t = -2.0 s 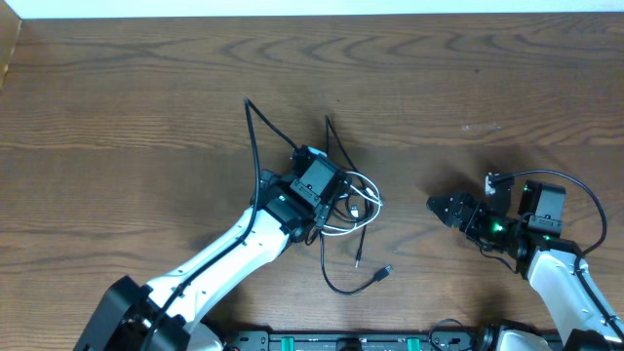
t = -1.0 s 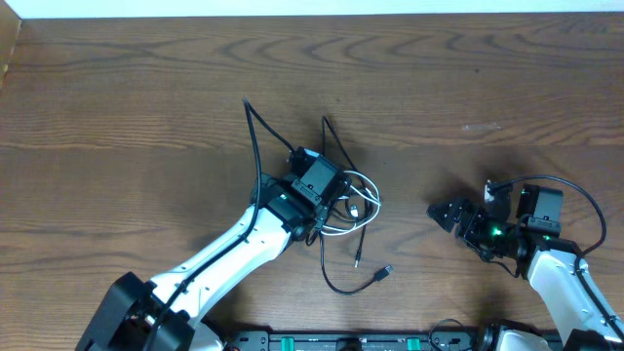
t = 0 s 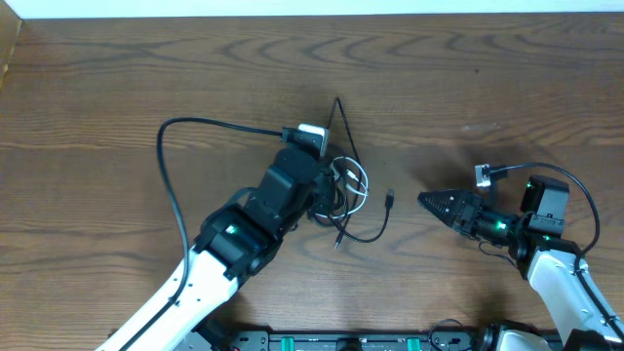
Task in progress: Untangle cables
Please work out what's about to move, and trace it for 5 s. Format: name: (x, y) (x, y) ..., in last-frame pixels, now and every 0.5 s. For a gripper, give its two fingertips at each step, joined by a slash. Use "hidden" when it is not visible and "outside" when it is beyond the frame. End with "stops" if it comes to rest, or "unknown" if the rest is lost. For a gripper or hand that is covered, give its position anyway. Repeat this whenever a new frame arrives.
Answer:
white cable: (345, 187) (335, 190) (335, 190) (334, 191) (334, 191) (333, 191) (331, 186) (349, 172) (363, 165) stops
black USB cable: (345, 196) (338, 194) (338, 194) (337, 195) (337, 195) (335, 195) (336, 189) (360, 179) (375, 171) stops
thin black cable: (336, 177) (325, 175) (325, 175) (323, 176) (322, 176) (320, 176) (324, 174) (350, 167) (363, 162) stops
robot's left gripper: (327, 163)/(329, 164) (284, 167)/(319, 168) (285, 195)/(289, 194) (270, 206)/(299, 200) (278, 214)/(284, 213) (276, 211)/(278, 211) (305, 163)/(307, 163) (357, 119)/(359, 119) (367, 122)/(368, 123) stops
robot's right gripper: (420, 196)/(433, 207) (420, 196)/(428, 206) (420, 196)/(429, 208) (420, 196)/(429, 208) (420, 196)/(430, 207) (420, 196)/(431, 208) (420, 196)/(431, 208) (420, 197)/(431, 209) (420, 197)/(424, 205) (380, 179)/(401, 182) (373, 160)/(400, 169)

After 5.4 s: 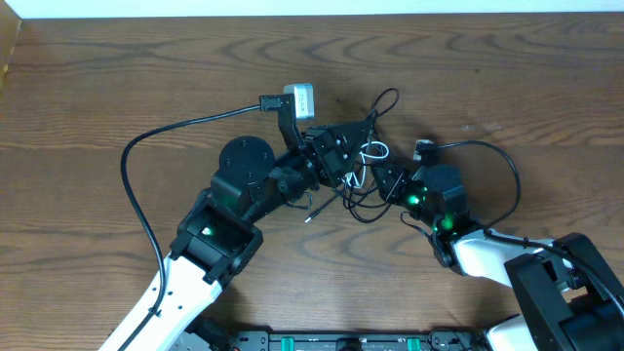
white cable: (366, 163) (386, 173) (392, 184) (394, 181) (395, 156) (379, 99) (341, 143) (326, 161) (328, 172) (331, 178) (338, 179)
black USB cable: (371, 172) (401, 175) (407, 184) (407, 181) (407, 159) (394, 106) (356, 144) (348, 167) (342, 170) (341, 172) (347, 174)
thin black cable: (361, 162) (384, 160) (385, 173) (383, 173) (382, 151) (372, 84) (332, 129) (330, 161) (325, 166) (325, 169) (332, 172)
robot's left gripper: (369, 124)/(370, 124) (326, 156)/(363, 150) (296, 174)/(337, 162) (325, 174)/(365, 182) (291, 145)/(333, 146) (235, 154)/(281, 161) (246, 143)/(292, 146) (280, 109)/(317, 111) (296, 119)/(323, 137) (291, 127)/(311, 147) (312, 140)/(332, 159)
robot's right gripper: (374, 165)/(377, 166) (395, 164)/(395, 164) (403, 175)/(403, 175) (403, 190)/(403, 190) (398, 163)/(398, 163) (373, 96)/(373, 96) (351, 150)/(351, 150) (333, 168)/(333, 168) stops

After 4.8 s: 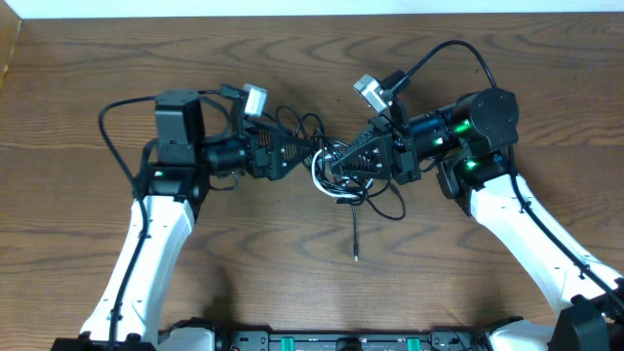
white cable: (334, 175) (342, 185) (295, 150) (256, 139) (251, 157) (281, 163) (313, 165) (328, 159) (340, 167) (345, 169) (341, 165)
black USB cable: (345, 172) (351, 178) (298, 153) (255, 147) (259, 157) (284, 158) (313, 161) (332, 162) (346, 164) stops
thin black cable: (328, 168) (339, 179) (290, 163) (246, 165) (238, 181) (258, 178) (293, 177) (318, 177) (332, 180) stops
robot's left gripper: (295, 133)/(316, 147) (331, 151)/(343, 166) (260, 115)/(261, 115) (238, 139)/(239, 139) (222, 157)/(222, 155) (265, 161)/(266, 159) (297, 165)/(298, 164) (316, 156)/(317, 155) (317, 155)/(319, 155) (334, 159)/(336, 158) (329, 154)/(330, 154)
robot's right gripper: (332, 169)/(332, 169) (332, 170)/(332, 169) (329, 164)/(329, 163) (335, 147)/(334, 137) (360, 134)/(362, 139) (344, 186)/(357, 180) (335, 169)/(348, 169) (334, 160)/(343, 167) (350, 140)/(364, 156) (353, 138)/(360, 150) (363, 146)/(363, 146)

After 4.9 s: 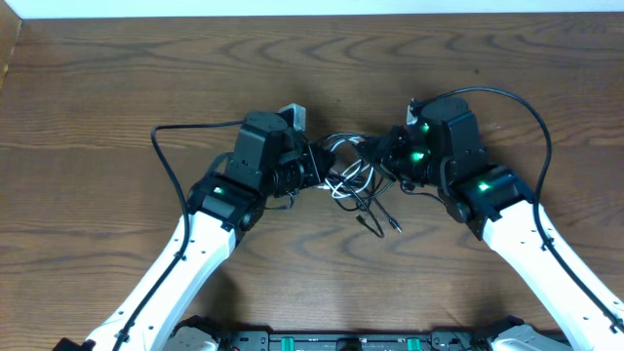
white cable: (348, 170) (311, 147) (336, 160) (338, 168) (340, 176) (333, 177) (320, 177) (314, 180) (320, 185) (325, 191) (329, 196)
black USB cable: (354, 171) (316, 149) (344, 158) (347, 161) (350, 164) (345, 164) (335, 163) (332, 165) (338, 173) (344, 180) (345, 186)
thin black cable: (342, 181) (307, 161) (335, 170) (340, 172) (344, 174) (339, 173) (330, 170) (325, 173) (330, 183) (334, 194) (332, 204)
robot's left gripper: (333, 157)/(334, 157) (287, 136)/(288, 136) (322, 141)/(324, 141) (337, 149)/(338, 149) (336, 152)/(338, 152) (337, 152)/(338, 152) (326, 145)/(328, 145) (315, 139)/(317, 138) (332, 143)/(333, 143) (316, 146)/(339, 144) (314, 164)/(337, 164)
robot's right gripper: (360, 147)/(360, 147) (403, 138)/(403, 138) (368, 152)/(374, 156) (348, 151)/(360, 165) (359, 135)/(371, 155) (349, 158)/(349, 158) (395, 159)/(395, 159) (478, 167)/(479, 167) (468, 175)/(469, 175) (434, 181)/(438, 183) (428, 183)/(433, 185)

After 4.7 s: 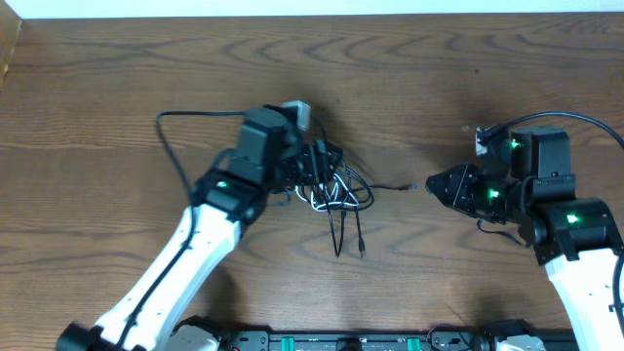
white cable: (328, 193) (330, 197) (331, 201) (329, 202) (324, 196) (322, 191) (325, 186) (327, 178) (325, 175) (318, 169) (320, 170)
black USB cable: (346, 183) (344, 187) (342, 189) (339, 186) (335, 184) (332, 180) (334, 176) (337, 171) (334, 164) (325, 153) (323, 149)
thin black cable: (335, 198) (331, 209) (326, 217) (321, 214) (314, 214) (308, 209) (307, 200) (309, 193) (306, 185) (295, 174) (292, 173)
robot's left gripper: (317, 155)/(343, 154) (308, 163)/(329, 163) (288, 179)/(313, 181) (276, 186)/(311, 187) (254, 202)/(299, 197) (262, 195)/(303, 188) (266, 184)/(303, 174) (278, 173)/(316, 161) (282, 164)/(308, 157) (284, 160)/(286, 160) (287, 145)/(289, 144)
robot's right gripper: (428, 182)/(433, 184) (428, 183)/(433, 185) (427, 185)/(433, 188) (426, 186)/(434, 190) (426, 190)/(436, 195) (425, 190)/(436, 196) (425, 190)/(437, 197) (427, 190)/(439, 197) (427, 190)/(439, 197) (428, 189)/(442, 197) (396, 177)/(412, 182)

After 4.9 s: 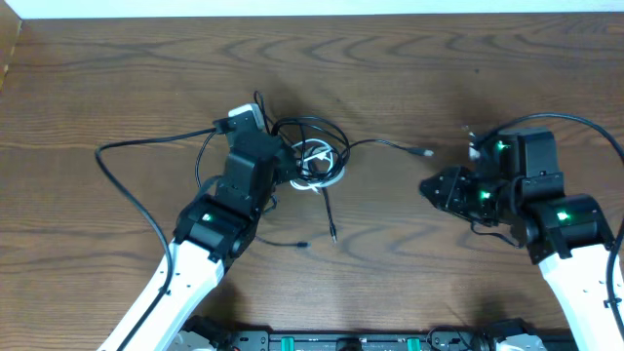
white cable: (316, 166) (331, 180) (343, 192) (337, 185) (330, 178) (334, 176) (341, 178) (340, 177) (341, 175) (345, 174) (349, 168)
black USB cable: (321, 146) (331, 156) (339, 163) (334, 157) (329, 151) (336, 151) (344, 154) (343, 154) (345, 154) (348, 154) (345, 145)
thin black cable: (288, 171) (303, 181) (315, 189) (310, 184) (305, 180) (314, 180) (324, 182) (324, 182) (324, 183) (326, 183) (328, 191)
robot's left gripper: (278, 139)/(281, 139) (310, 147)/(312, 146) (316, 154)/(319, 153) (320, 150)/(322, 150) (292, 137)/(294, 136) (309, 134)/(311, 133) (315, 136)/(317, 136) (315, 136)/(317, 136) (316, 137)/(318, 137) (315, 135)/(317, 135) (312, 157)/(313, 155)
robot's right gripper: (419, 185)/(432, 191) (351, 162)/(363, 167) (341, 160)/(351, 168) (343, 172)/(343, 172) (408, 185)/(408, 185) (420, 188)/(441, 192) (354, 176)/(364, 196) (342, 170)/(342, 170) (383, 161)/(383, 161) (457, 180)/(463, 179) (409, 204)/(424, 203)

